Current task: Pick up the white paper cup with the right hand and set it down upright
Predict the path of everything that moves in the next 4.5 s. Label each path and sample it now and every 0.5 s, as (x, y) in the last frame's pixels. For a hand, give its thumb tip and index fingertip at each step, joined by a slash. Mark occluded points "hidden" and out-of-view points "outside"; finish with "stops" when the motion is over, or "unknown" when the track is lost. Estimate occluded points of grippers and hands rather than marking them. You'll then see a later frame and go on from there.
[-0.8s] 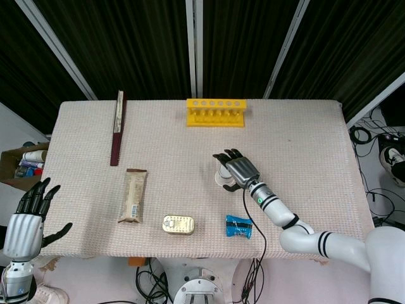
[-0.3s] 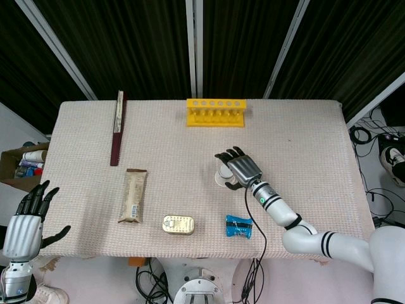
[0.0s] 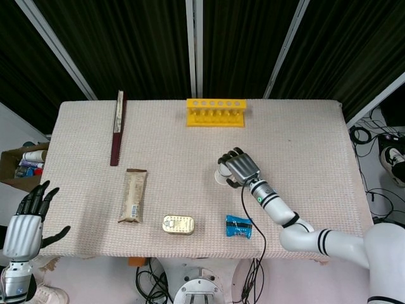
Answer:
white paper cup: (224, 174) (223, 171) (230, 171) (240, 176) (242, 178) (238, 178) (231, 172) (224, 169) (228, 170) (229, 170)
left robot hand: (70, 227)/(58, 188) (72, 228)/(61, 189) (73, 228)/(62, 189) (72, 229)/(61, 190) (67, 232)/(56, 193) (64, 233)/(52, 194) (66, 232)/(54, 193) (68, 231)/(57, 193) (69, 230)/(58, 191) (59, 227)/(48, 188)
right robot hand: (227, 181)/(218, 162) (226, 177)/(222, 160) (235, 178)/(231, 158) (251, 187)/(241, 156) (246, 191)/(231, 161) (235, 190)/(224, 167) (226, 182)/(222, 163) (219, 179)/(216, 158) (231, 181)/(228, 150) (280, 187)/(281, 150)

